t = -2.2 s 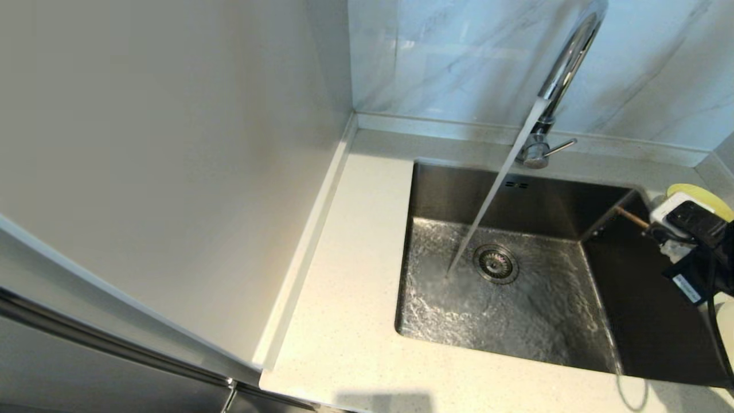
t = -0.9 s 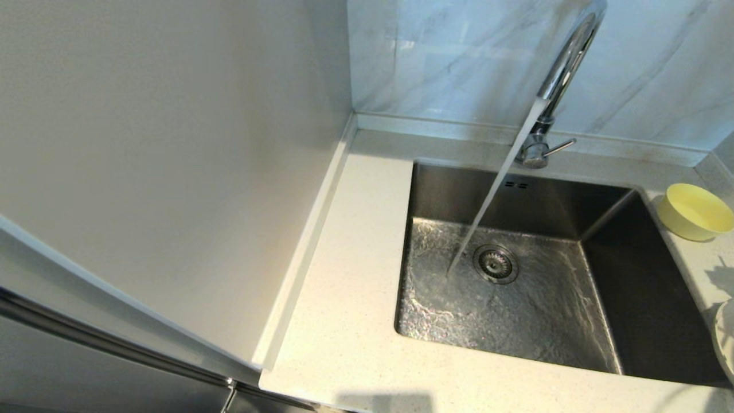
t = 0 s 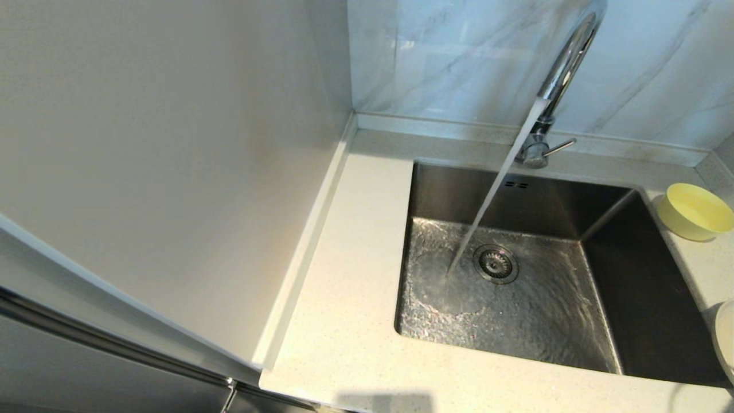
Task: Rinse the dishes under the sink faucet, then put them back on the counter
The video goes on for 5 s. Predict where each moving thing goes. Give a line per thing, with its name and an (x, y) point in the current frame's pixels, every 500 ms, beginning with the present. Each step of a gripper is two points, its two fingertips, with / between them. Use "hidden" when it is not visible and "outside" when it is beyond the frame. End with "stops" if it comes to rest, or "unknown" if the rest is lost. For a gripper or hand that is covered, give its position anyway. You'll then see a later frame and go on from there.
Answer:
robot's right gripper: outside outside outside outside outside outside outside (698, 198)/outside (680, 234)/outside (643, 209)/(704, 202) (641, 212)/(703, 207)

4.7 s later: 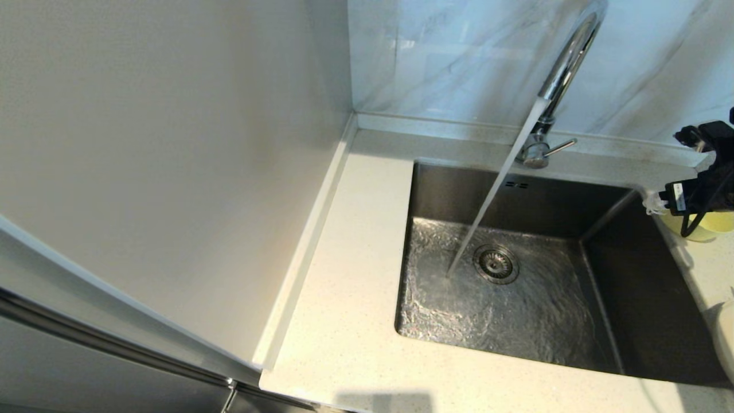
yellow bowl: (696, 212) (696, 212) (696, 212) (696, 213) (701, 217) (686, 208) (631, 197) (563, 190) (528, 188) (508, 197) (488, 205)
robot's right gripper: (648, 205)/(711, 198) (637, 206)/(699, 204) (634, 210)/(695, 207) (636, 210)/(697, 208) (664, 215)/(677, 215) (652, 204)/(654, 204) (601, 194)/(602, 194) (541, 180)/(542, 180) (511, 174)/(513, 174) (491, 188)/(492, 188) (461, 200)/(462, 200)

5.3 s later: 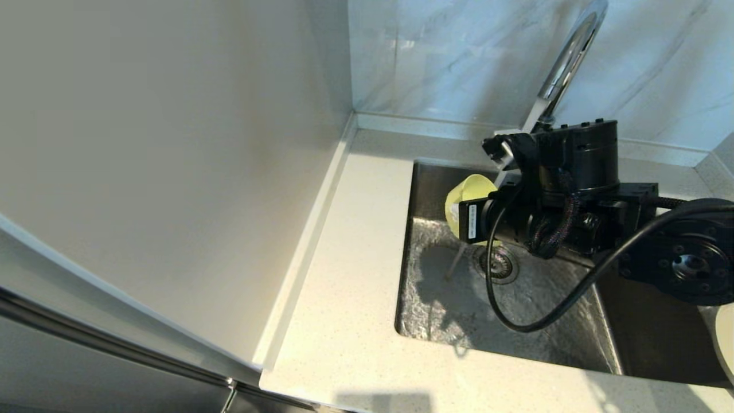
yellow bowl: (477, 210) (477, 207) (485, 209) (516, 212) (574, 184) (610, 163) (623, 163) (697, 64) (716, 67) (731, 90) (729, 181)
robot's right gripper: (455, 205)/(456, 205) (454, 201)/(455, 201) (460, 201)/(461, 201) (498, 198)/(499, 198) (566, 155)/(567, 156) (670, 90)/(669, 92) (667, 110)/(665, 112) outside (685, 156)/(684, 158) outside (694, 163)/(696, 163)

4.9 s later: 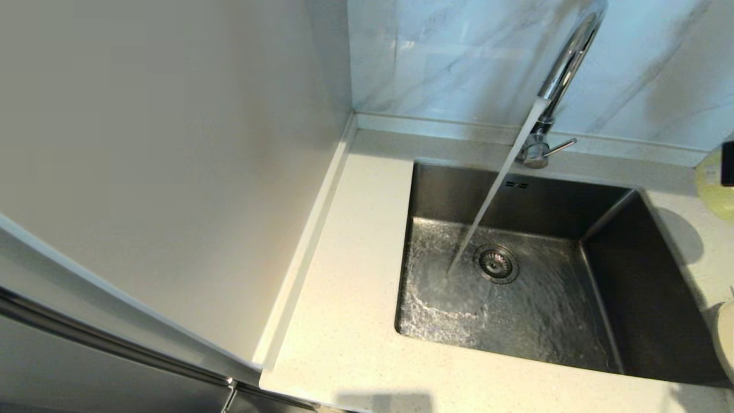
yellow bowl: (729, 181) (723, 176) (716, 175) (714, 193) (714, 202) (712, 211) stops
robot's right gripper: (710, 171)/(711, 171) (678, 167)/(679, 167) (691, 191)/(692, 191) (687, 205)/(689, 204) (687, 212)/(688, 212) (686, 217)/(688, 217) (685, 220)/(695, 215) (677, 207)/(715, 191) (686, 220)/outside (673, 220)/(693, 213) (630, 195)/(632, 195)

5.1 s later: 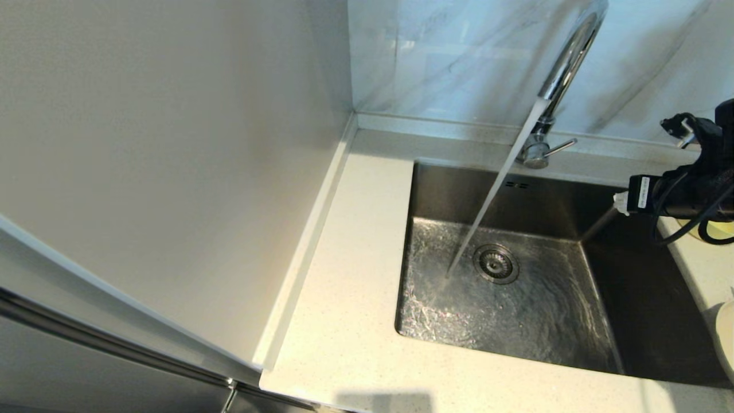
robot's right gripper: (621, 199)/(622, 199) (594, 188)/(595, 189) (577, 172)/(578, 172) (563, 162)/(564, 163) (561, 150)/(562, 151) (561, 137)/(562, 138) (576, 135)/(577, 136) (618, 183)/(620, 183) (709, 254)/(711, 254) outside outside

